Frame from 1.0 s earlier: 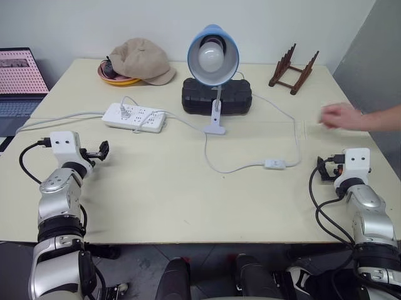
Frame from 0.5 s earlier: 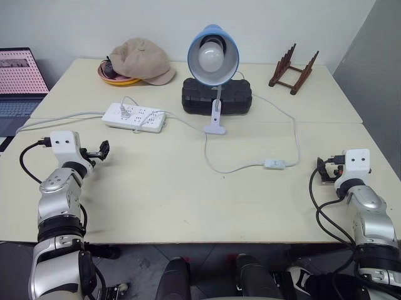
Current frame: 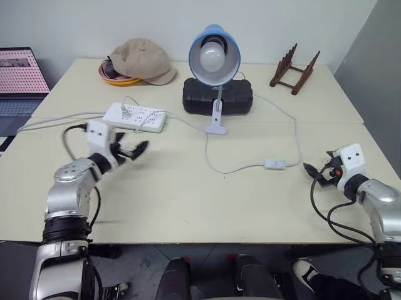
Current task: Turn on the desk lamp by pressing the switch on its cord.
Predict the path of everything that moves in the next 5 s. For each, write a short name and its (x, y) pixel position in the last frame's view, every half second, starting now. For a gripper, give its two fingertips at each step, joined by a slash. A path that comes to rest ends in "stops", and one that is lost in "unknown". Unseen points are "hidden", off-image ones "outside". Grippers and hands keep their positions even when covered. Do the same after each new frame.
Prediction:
white inline cord switch: (274, 164) (271, 163) (271, 163) (271, 164) (271, 164) (260, 159) (248, 153) (240, 149) stops
left gripper: (148, 141)/(125, 133) (210, 181)/(203, 152) (224, 189)/(221, 156) (226, 187)/(222, 155) (227, 186)/(222, 154) (233, 172)/(228, 154) (239, 157)/(234, 154) (242, 149)/(238, 154) (241, 150)/(237, 154) (239, 151)/(235, 155) (231, 158)/(224, 157)
right gripper: (303, 163)/(326, 152) (279, 176)/(288, 154) (274, 175)/(279, 155) (273, 172)/(276, 157) (272, 169)/(273, 159) (260, 164)/(262, 153) (247, 159)/(251, 147) (240, 156)/(243, 144) stops

